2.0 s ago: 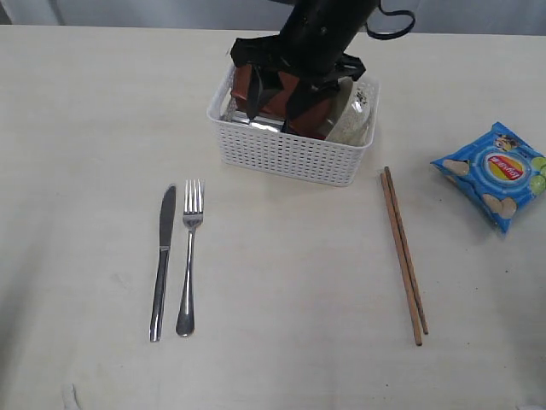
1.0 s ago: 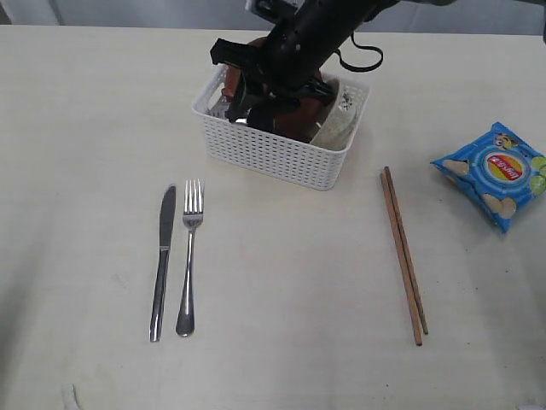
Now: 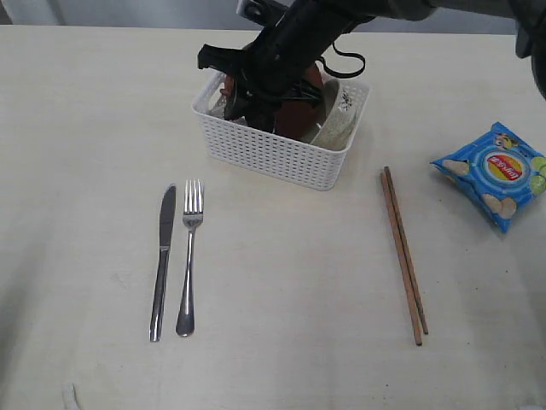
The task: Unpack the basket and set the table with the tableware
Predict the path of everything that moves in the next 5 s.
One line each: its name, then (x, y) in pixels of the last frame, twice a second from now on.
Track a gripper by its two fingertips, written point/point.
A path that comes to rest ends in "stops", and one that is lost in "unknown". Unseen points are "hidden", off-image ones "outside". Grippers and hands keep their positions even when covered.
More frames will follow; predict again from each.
white plastic basket: (280, 128) (297, 125) (300, 123) stops
steel cup: (247, 122) (300, 121) (266, 88) (232, 54) (190, 93) (185, 115) (189, 127) (177, 136) stops
round brown plate: (276, 91) (292, 85) (292, 87) stops
pale ceramic bowl: (333, 120) (349, 120) (351, 118) stops
robot's right gripper: (228, 116)/(237, 119) (274, 126)/(278, 126) (296, 107)/(300, 106) (225, 47)/(230, 46) (154, 102)/(158, 100) (164, 127)/(168, 125) (168, 139)/(172, 136) (160, 147)/(184, 131) (156, 84)/(183, 67) (277, 31)/(306, 23) (331, 52)/(361, 46)

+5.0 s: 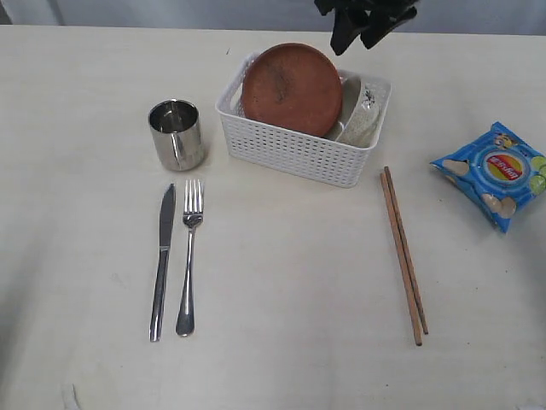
white plastic basket: (303, 121) (303, 121) (300, 122) (296, 122) (296, 122) (296, 122) (296, 122) (296, 122) (301, 113) (310, 99) (311, 96)
round brown plate: (292, 91) (292, 91) (289, 92) (283, 96) (297, 71) (321, 77) (327, 190) (294, 230) (284, 196) (276, 180) (275, 177)
dark red wooden spoon: hidden hidden hidden hidden (302, 137) (302, 137) (302, 137) (302, 137) (307, 128) hidden (317, 112)
pale ceramic bowl: (353, 116) (353, 116) (350, 116) (346, 117) (346, 117) (346, 117) (346, 117) (346, 117) (349, 109) (355, 97) (356, 94)
robot's right gripper: (331, 52)/(361, 46) (315, 64)/(338, 54) (303, 75)/(325, 66) (310, 74)/(313, 73) (322, 45)/(325, 44) outside (393, 135)/(397, 136) (352, 206)/(355, 207) (335, 184)/(338, 186) (327, 167)/(334, 171) (291, 113)/(311, 123)

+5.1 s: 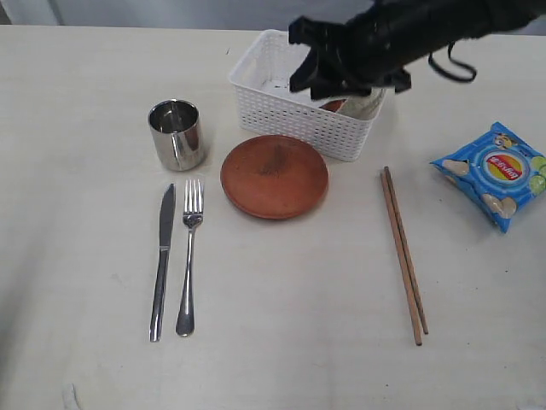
dark red wooden spoon: (317, 112) (317, 112) (315, 112) (319, 91) (324, 65) (328, 39) (406, 32) (468, 68) (462, 238) (427, 246) (413, 249)
pale ceramic bowl: (356, 94) (356, 94) (355, 94) (353, 98) (351, 104) (348, 109) stops
robot's right gripper: (292, 81)/(313, 90) (317, 42)/(337, 36) (284, 114)/(300, 91) (288, 134)/(301, 119) (303, 115)/(305, 113) (314, 44)/(316, 41) outside (444, 79)/(448, 78) (437, 234)/(441, 234) (401, 177)/(435, 175) (365, 37)/(399, 47)

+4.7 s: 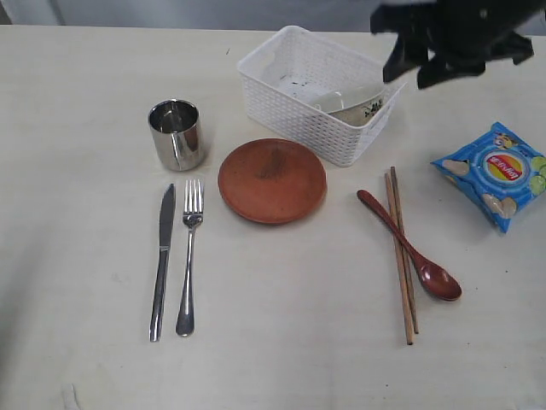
white plastic basket: (322, 96) (322, 96) (322, 96) (323, 96) (325, 97) (334, 99) (340, 94) stops
pale ceramic bowl: (348, 109) (346, 108) (345, 107) (345, 107) (348, 108) (349, 108) (351, 75) (354, 28) (349, 77) (315, 218) (298, 254)
robot's right gripper: (384, 79)/(419, 86) (355, 39)/(388, 49) (369, 90)/(402, 93) (367, 69)/(400, 72) (360, 92)/(390, 93) (365, 117)/(390, 115) (384, 66)/(388, 65) (401, 3)/(405, 2) (390, 56)/(394, 56) (364, 218)/(368, 218) (322, 266)/(325, 265)

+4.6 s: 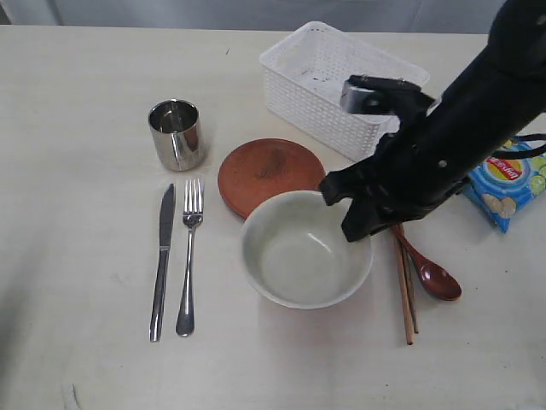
white plastic basket: (343, 92) (343, 92) (343, 92) (343, 92) (343, 92) (344, 92) (352, 86) (357, 82) (357, 82) (362, 79) (410, 89)
round brown plate: (272, 181) (272, 181) (272, 181) (272, 181) (272, 181) (272, 180) (268, 169) (266, 161) stops
pale ceramic bowl: (306, 249) (296, 255) (285, 260) (279, 263) stops
robot's right gripper: (348, 233)/(352, 232) (320, 263)/(323, 262) (305, 267)/(336, 261) (298, 143)/(327, 135) (272, 180)/(272, 180) (261, 163)/(261, 163) (270, 137)/(270, 137) (275, 108)/(275, 108) (305, 76)/(341, 60) (338, 100)/(359, 86) (393, 96)/(395, 96)

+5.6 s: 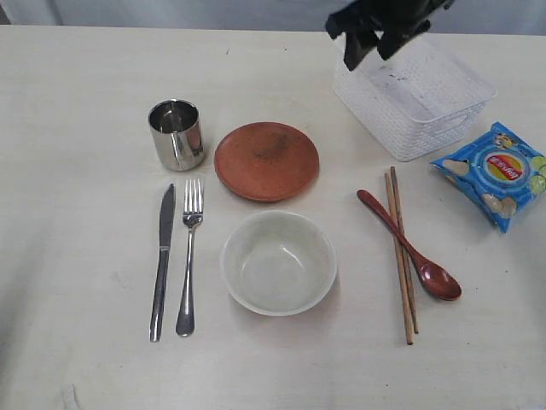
blue bag of chips: (497, 174) (497, 174) (497, 174) (497, 174) (497, 174) (497, 174) (498, 177) (502, 174) (499, 149) (377, 148) (289, 133)
robot's right gripper: (343, 69)/(376, 59) (230, 119)/(231, 119) (201, 169)/(201, 169) (207, 195)/(208, 195) (232, 193)/(233, 193) (400, 145)/(437, 129) (461, 202)/(497, 184) (486, 193)/(488, 191) (489, 160)/(489, 159) (380, 141)/(380, 141) (284, 125)/(284, 124)

